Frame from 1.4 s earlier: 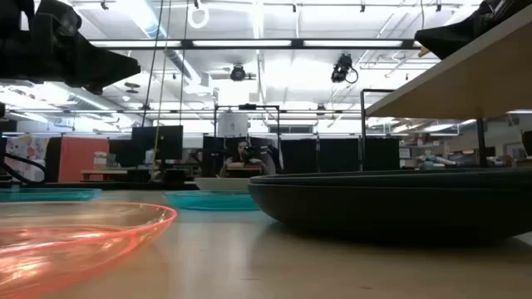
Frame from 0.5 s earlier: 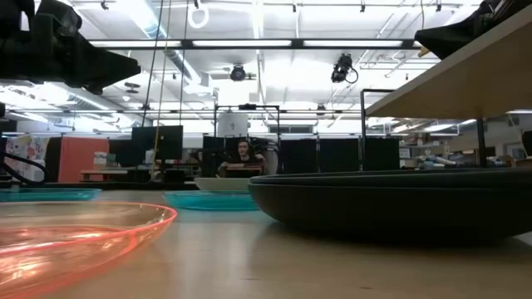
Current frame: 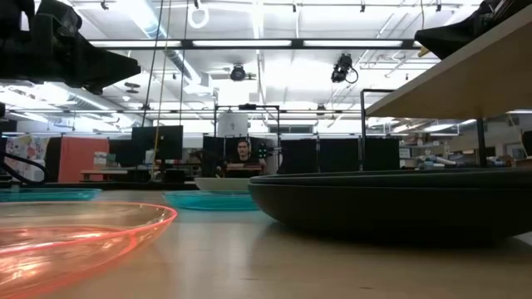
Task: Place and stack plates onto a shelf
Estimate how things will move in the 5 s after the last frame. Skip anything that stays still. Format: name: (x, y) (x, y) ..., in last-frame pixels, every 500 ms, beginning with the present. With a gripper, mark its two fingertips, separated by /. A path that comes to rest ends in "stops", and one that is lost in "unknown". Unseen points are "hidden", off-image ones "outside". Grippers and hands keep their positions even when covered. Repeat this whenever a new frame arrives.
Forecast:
robot's right gripper: (415, 37)/(414, 39) (415, 37)/(414, 39) (416, 32)/(416, 33) (424, 5)/(419, 22) outside/(413, 16) (404, 5)/(416, 17) (383, 66)/(397, 75) (388, 117)/(404, 124) (394, 142)/(411, 146) (400, 159)/(418, 161) (400, 161)/(418, 163)

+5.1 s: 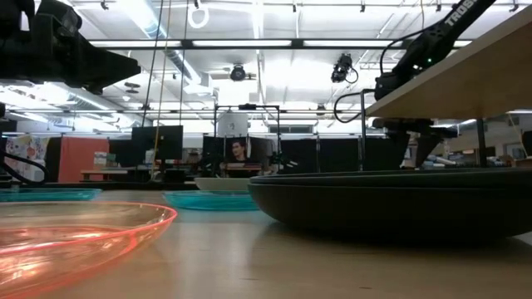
robot's right gripper: (399, 161)/(417, 163) (401, 169)/(419, 171) (399, 174)/(417, 175) (401, 178)/(418, 178) (397, 179)/(413, 180) (399, 179)/(410, 180) (404, 179)/(406, 179) (404, 179)/(404, 179) (401, 162)/(401, 162) (408, 170)/(408, 170) (409, 174)/(410, 174)

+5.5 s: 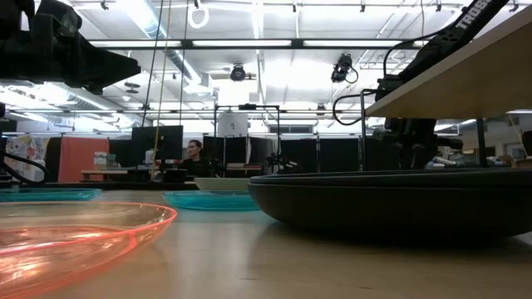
black plate: hidden hidden hidden hidden hidden (367, 168) (367, 142) (370, 96) (375, 46) (378, 6) hidden
robot's right gripper: (405, 173)/(414, 174) (402, 177)/(417, 178) (403, 183)/(418, 184) (407, 185)/(413, 186) (406, 184)/(407, 184) (403, 168)/(404, 168) (402, 139)/(403, 140) (391, 110)/(392, 111) (381, 74)/(381, 74) (399, 24)/(400, 25) outside

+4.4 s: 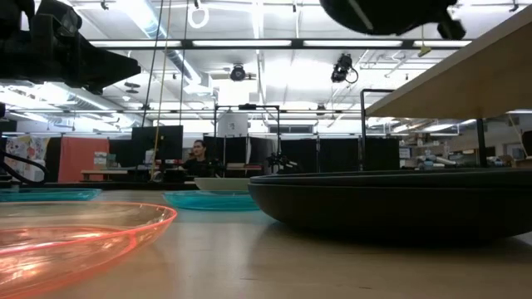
robot's left gripper: (141, 70)/(138, 65) (141, 70)/(138, 64) (141, 70)/(138, 64) (141, 70)/(138, 64) (141, 70)/(138, 64) (141, 70)/(138, 64) (141, 70)/(138, 65) (141, 70)/(138, 64) (141, 70)/(138, 64) (141, 55)/(137, 47) (145, 28)/(142, 15)
robot's right gripper: (394, 31)/(395, 32) (423, 2)/(424, 3) outside outside outside outside outside outside outside outside outside

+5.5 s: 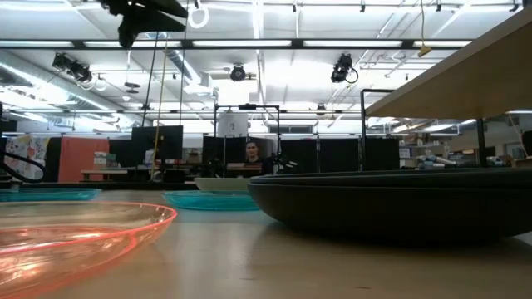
translucent teal plate: (218, 200) (218, 200) (218, 200) (218, 200) (218, 200) (218, 200) (218, 200) (216, 198) (213, 189) (224, 150) (247, 116)
robot's left gripper: (187, 30)/(190, 17) (201, 89)/(210, 78) (195, 142)/(205, 135) (188, 173)/(199, 169) (188, 189)/(199, 186) (187, 200)/(198, 196) (190, 199)/(194, 198) (192, 198)/(193, 198) (185, 177)/(185, 177) (193, 137)/(194, 137) (210, 109)/(210, 109)
robot's right gripper: outside outside/(527, 14) outside/(522, 15) outside/(522, 14) outside/(522, 13) outside/(523, 13) outside/(523, 13) outside/(523, 13) outside/(522, 12) (480, 15)/(468, 26) (393, 35)/(395, 42)

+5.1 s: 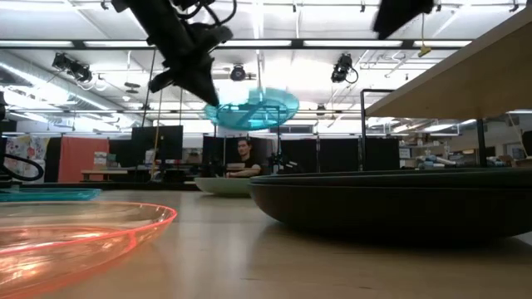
translucent teal plate: (252, 110) (267, 89) (283, 69) (292, 57) (292, 57) (291, 55) (299, 52) (339, 41) (393, 29) (427, 41) (447, 48)
robot's left gripper: (218, 103)/(218, 103) (242, 81)/(243, 81) (253, 68)/(253, 67) (254, 65)/(254, 65) (254, 66)/(254, 65) (254, 64)/(257, 61) (255, 62)/(262, 53) stops
robot's right gripper: (374, 36)/(379, 43) (319, 36)/(329, 45) (314, 39)/(324, 48) (316, 40)/(322, 46) (319, 43)/(320, 43) (319, 43)/(319, 43) (327, 50)/(327, 50) (354, 40)/(354, 40) (417, 26)/(417, 26) (443, 28)/(443, 29) (466, 54)/(466, 55)

